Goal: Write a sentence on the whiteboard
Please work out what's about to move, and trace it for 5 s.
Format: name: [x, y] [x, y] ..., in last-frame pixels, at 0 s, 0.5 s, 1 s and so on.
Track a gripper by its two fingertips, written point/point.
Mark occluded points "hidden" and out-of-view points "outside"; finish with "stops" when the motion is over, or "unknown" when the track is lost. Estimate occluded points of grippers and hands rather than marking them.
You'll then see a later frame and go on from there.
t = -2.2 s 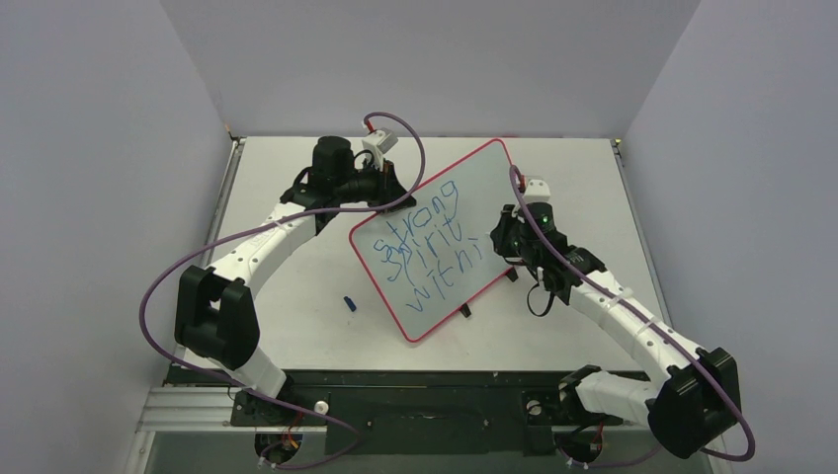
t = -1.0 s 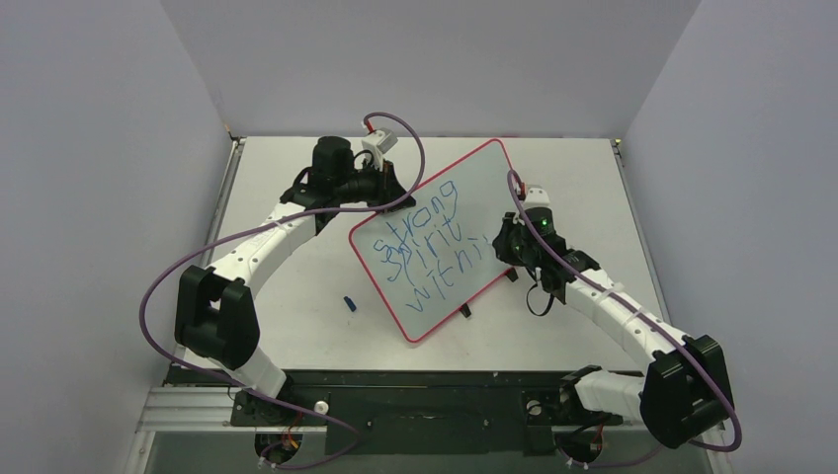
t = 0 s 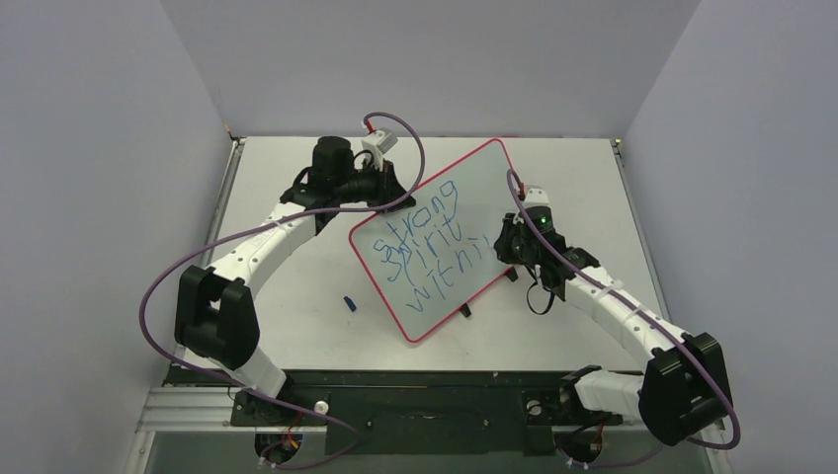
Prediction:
white marker pen: [504, 245] [503, 234] [507, 231] [512, 239] [517, 242] [522, 241] stops
robot's right gripper: [495, 245]/[500, 245] [493, 232]/[497, 232] [498, 226]/[502, 227] [502, 232]/[506, 232] [505, 242]/[510, 242] [512, 246]/[516, 246] stops

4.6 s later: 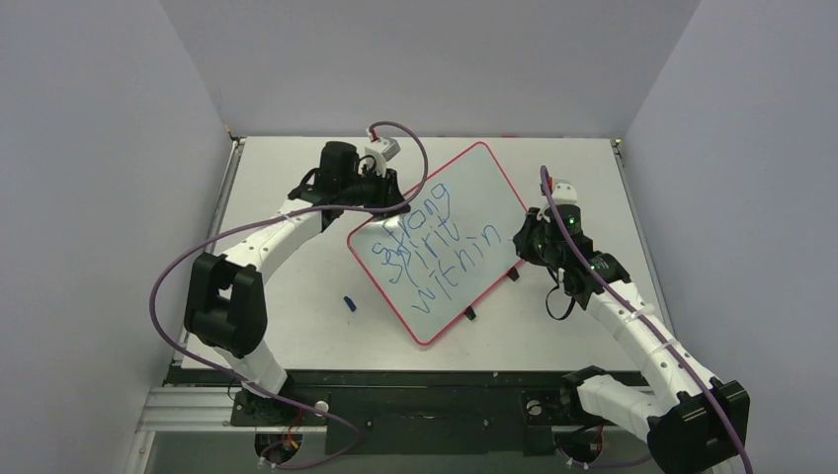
robot's left gripper: [404, 204]/[410, 207] [401, 206]/[412, 212] [400, 206]/[416, 215] [395, 200]/[413, 210] [371, 171]/[395, 178] [308, 196]/[332, 191] [290, 268]/[309, 257] [320, 301]/[334, 291] [340, 303]/[350, 295] [347, 300]/[350, 298] [342, 294]/[344, 293]

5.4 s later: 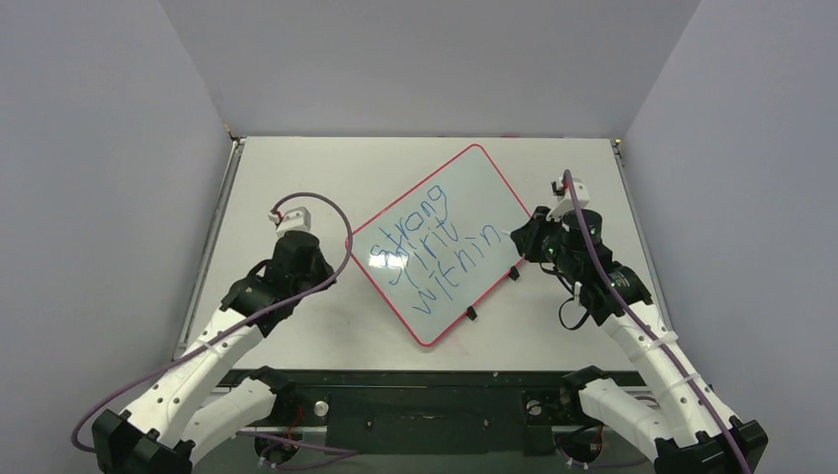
white marker pen: [521, 236] [519, 231] [512, 223] [495, 228] [478, 238] [474, 243] [470, 247] [467, 251] [465, 250] [466, 250] [470, 245]
blue marker cap: hidden hidden [395, 232] [410, 238] [424, 244] [431, 248] [434, 251] [435, 252] [437, 253] [443, 254] [449, 250]
robot's left gripper: [326, 270]/[329, 269] [309, 234]/[312, 235] [368, 220]/[371, 223] [414, 237]/[415, 241] [425, 243]/[425, 247] [432, 247]/[432, 251] [434, 245]/[434, 249] [436, 247]/[436, 251] [438, 248]/[438, 251] [446, 251]/[446, 254] [452, 248]/[452, 252]
robot's right gripper: [513, 234]/[517, 234] [511, 227]/[515, 227] [505, 216]/[509, 215] [484, 224]/[487, 223] [468, 236]/[471, 234] [464, 238]/[467, 236] [460, 246]/[463, 245] stops

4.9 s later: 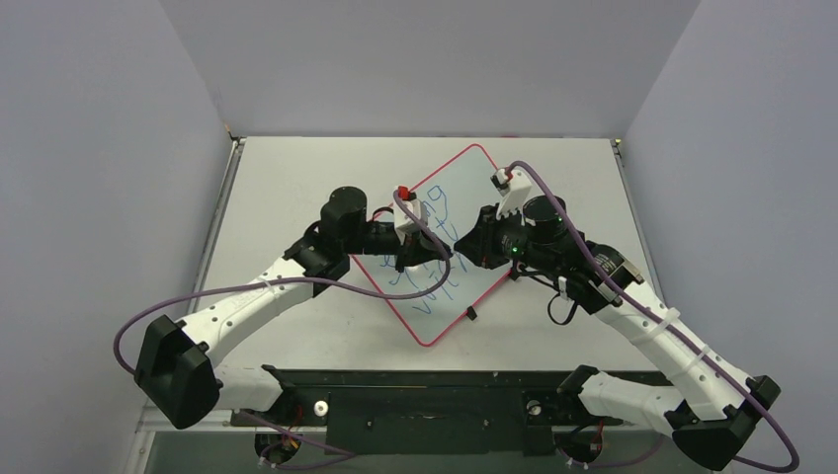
white marker pen: [469, 246] [480, 237] [474, 251] [515, 242] hidden hidden hidden [550, 297] stops
blue marker cap: [448, 251] [459, 240] [454, 259] [500, 247] hidden hidden hidden hidden [550, 276] stops
robot's left gripper: [451, 249]/[451, 252] [465, 236]/[465, 239] [472, 212]/[473, 224] [421, 198]/[431, 220] [356, 194]/[375, 204] [300, 211]/[322, 213] [276, 224]/[299, 221] [271, 234]/[294, 228] [269, 237]/[297, 230] [271, 257]/[305, 251] [265, 247]/[300, 242]
robot's right gripper: [454, 246]/[457, 245] [464, 235]/[468, 234] [456, 254]/[460, 253] [505, 235]/[509, 235] [562, 263]/[567, 264] [556, 274]/[560, 276] [556, 270]/[560, 272] [550, 270]/[581, 288] [552, 248]/[587, 265] [544, 238]/[578, 245] [538, 243]/[570, 247]

